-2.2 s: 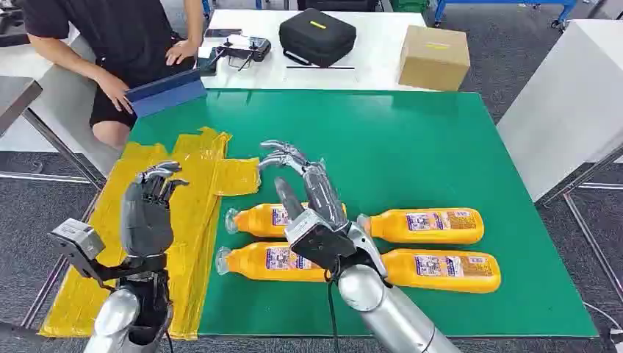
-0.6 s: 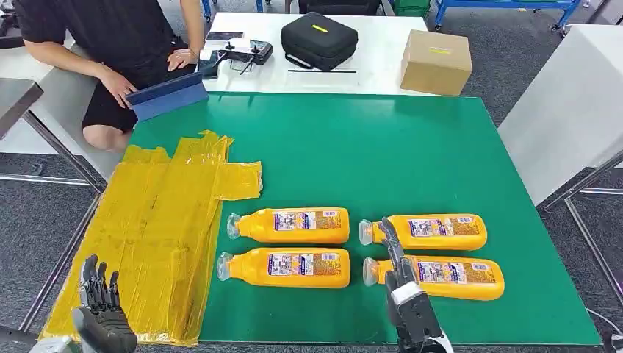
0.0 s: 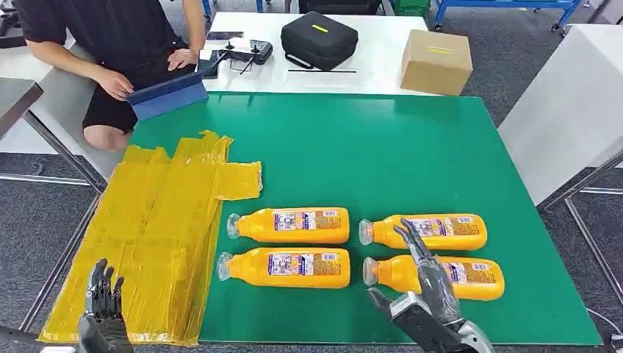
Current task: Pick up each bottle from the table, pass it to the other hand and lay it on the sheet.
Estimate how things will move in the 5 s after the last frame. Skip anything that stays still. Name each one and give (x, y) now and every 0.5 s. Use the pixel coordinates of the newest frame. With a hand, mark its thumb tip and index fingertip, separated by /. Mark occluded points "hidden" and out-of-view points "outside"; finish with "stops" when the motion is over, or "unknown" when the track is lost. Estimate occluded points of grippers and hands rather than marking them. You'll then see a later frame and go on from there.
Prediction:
orange bottle: (434, 276) (434, 276) (434, 276) (434, 275) (434, 273) (433, 271) (433, 271) (433, 270) (432, 265) (428, 259) (421, 224)
left robot hand: (84, 320)/(102, 259) (56, 339)/(74, 275) (34, 350)/(53, 286) (31, 348)/(51, 285) (33, 342)/(52, 281) (35, 336)/(54, 278) (32, 333)/(50, 277) (23, 333)/(40, 279) (8, 339)/(21, 286) (0, 346)/(12, 290) (5, 342)/(19, 286)
right robot hand: (371, 291)/(394, 227) (414, 296)/(435, 236) (428, 296)/(448, 239) (427, 293)/(446, 240) (427, 293)/(447, 244) (428, 293)/(448, 248) (431, 293)/(451, 250) (437, 294)/(454, 251) (443, 292)/(454, 250) (443, 285)/(448, 242) (441, 252)/(437, 206)
human hand on the left: (133, 88)/(130, 97) (131, 82)/(132, 89) (132, 74)/(137, 88) stops

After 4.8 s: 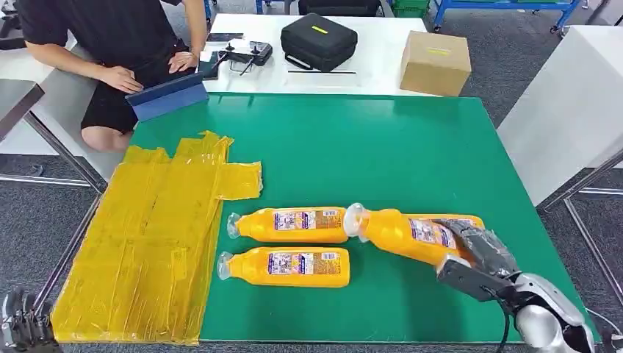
orange bottle: (422, 239) (420, 203) (373, 161) (242, 168) (222, 192) (217, 187) (200, 199) (183, 210) (169, 222) (162, 232) (155, 241)
left robot hand: (0, 347)/(11, 293) (14, 334)/(31, 277) (108, 275)/(98, 231) (189, 247)/(160, 200) (210, 241)/(172, 194) (202, 227)/(171, 185) (194, 222)/(164, 184) (187, 217)/(156, 182) (178, 218)/(150, 186) (169, 226)/(146, 197) (161, 233)/(142, 206)
right robot hand: (444, 263)/(433, 220) (436, 236)/(443, 184) (389, 204)/(402, 149) (280, 206)/(278, 154) (263, 220)/(258, 179) (252, 218)/(252, 178) (237, 228)/(235, 187) (221, 238)/(219, 195) (211, 248)/(207, 203) (208, 260)/(200, 212) (206, 271)/(193, 219)
human hand on the left: (134, 74)/(142, 88) (131, 73)/(140, 87) (129, 73)/(137, 85) (135, 74)/(140, 87) (131, 83)/(135, 94) (112, 113)/(107, 125) (99, 116)/(95, 130) (85, 119)/(82, 135) (77, 121)/(74, 138) stops
human hand on the right: (170, 59)/(169, 72) (170, 59)/(169, 71) (169, 60)/(168, 73) (170, 58)/(170, 70) (170, 62)/(171, 74) (173, 77)/(176, 89) outside outside outside outside outside

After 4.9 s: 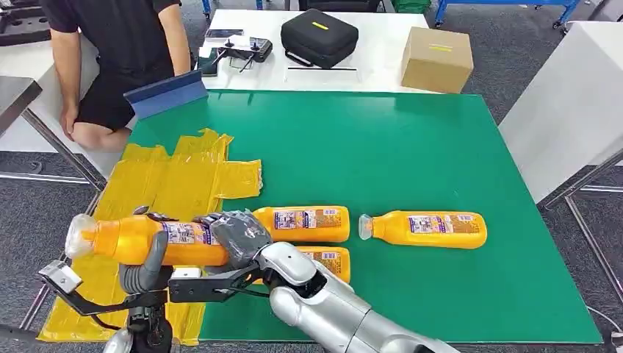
orange bottle: (156, 241) (154, 243) (127, 242) (104, 226) (120, 183) (142, 163) (173, 157) (202, 143) (204, 128) stops
left robot hand: (162, 233)/(142, 207) (159, 232)/(139, 205) (133, 232)/(107, 206) (140, 222)/(101, 203) (161, 188)/(139, 152) (176, 179)/(172, 136) (188, 175)/(189, 126) (188, 172)/(181, 121) (105, 180)/(90, 135) (0, 288)/(0, 233) (0, 310)/(0, 253)
right robot hand: (205, 269)/(195, 219) (209, 280)/(188, 218) (243, 228)/(238, 166) (274, 226)/(268, 164) (264, 239)/(253, 172) (248, 247)/(233, 179) (242, 253)/(225, 185) (245, 253)/(227, 185) (311, 212)/(313, 148) (403, 232)/(422, 177) (402, 247)/(425, 191)

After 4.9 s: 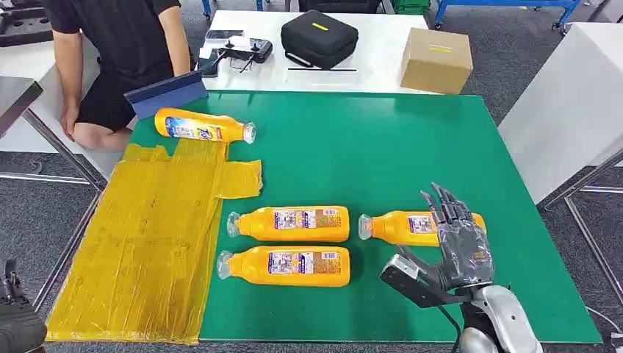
left robot hand: (0, 310)/(0, 254) (0, 309)/(0, 252) (0, 294)/(3, 237) (0, 273)/(3, 216) (0, 296)/(0, 242) (0, 311)/(0, 257) (0, 312)/(0, 258) (0, 312)/(0, 258) (0, 313)/(0, 260) (0, 320)/(0, 266) (0, 327)/(0, 273)
right robot hand: (399, 248)/(422, 192) (414, 242)/(440, 185) (427, 255)/(447, 197) (442, 275)/(453, 218) (447, 260)/(458, 207) (436, 251)/(441, 200) (442, 251)/(447, 203) (447, 251)/(453, 204) (445, 251)/(451, 204) (443, 250)/(447, 208) (441, 250)/(443, 212)

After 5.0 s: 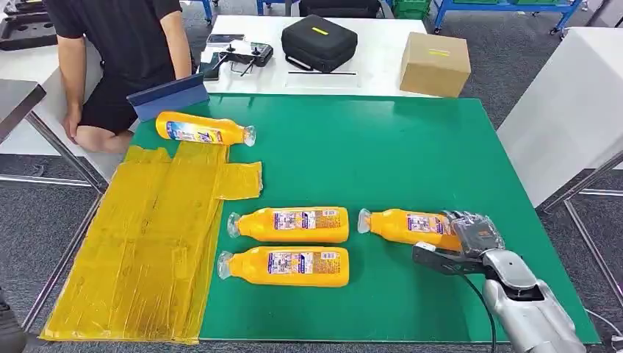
orange bottle: (422, 228) (426, 230) (430, 232) (436, 217) (441, 197) (420, 160) (344, 136) (269, 150) (246, 155) (230, 159) (212, 164)
left robot hand: (0, 327)/(0, 273) (0, 331)/(0, 279) (0, 334)/(0, 285) (0, 335)/(0, 285) (0, 334)/(0, 283) (0, 314)/(11, 255) (42, 270)/(74, 218) (95, 244)/(129, 196) (131, 235)/(144, 187) (162, 225)/(149, 178) (194, 215)/(154, 169)
right robot hand: (441, 250)/(443, 212) (447, 252)/(449, 214) (452, 255)/(455, 215) (462, 243)/(465, 201) (471, 226)/(472, 181) (447, 195)/(453, 145) (371, 175)/(381, 120) (305, 189)/(309, 133) (281, 195)/(285, 141) (267, 198)/(270, 146) (255, 201)/(255, 151)

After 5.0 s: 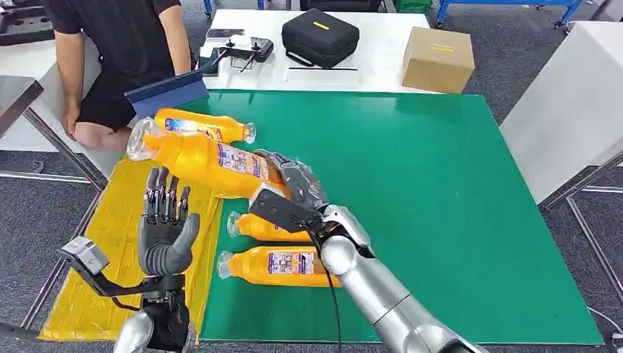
orange bottle: (212, 164) (191, 183) (170, 203) (159, 218) (155, 227) (152, 235) (146, 237) (135, 231) (123, 225) (132, 181) (148, 143)
left robot hand: (194, 215)/(154, 169) (189, 211)/(149, 169) (185, 207)/(145, 169) (182, 213)/(140, 176) (178, 218)/(145, 191) (174, 224)/(148, 203) (170, 226)/(143, 204) (161, 222)/(133, 198) (153, 217)/(123, 192) (158, 186)/(124, 157) (169, 159)/(137, 126)
right robot hand: (255, 201)/(255, 151) (235, 217)/(233, 167) (215, 234)/(211, 182) (207, 248)/(199, 197) (204, 256)/(194, 204) (202, 263)/(189, 207) (213, 254)/(203, 191) (246, 216)/(244, 152) (278, 177)/(286, 113) (276, 190)/(282, 123) (266, 211)/(266, 141)

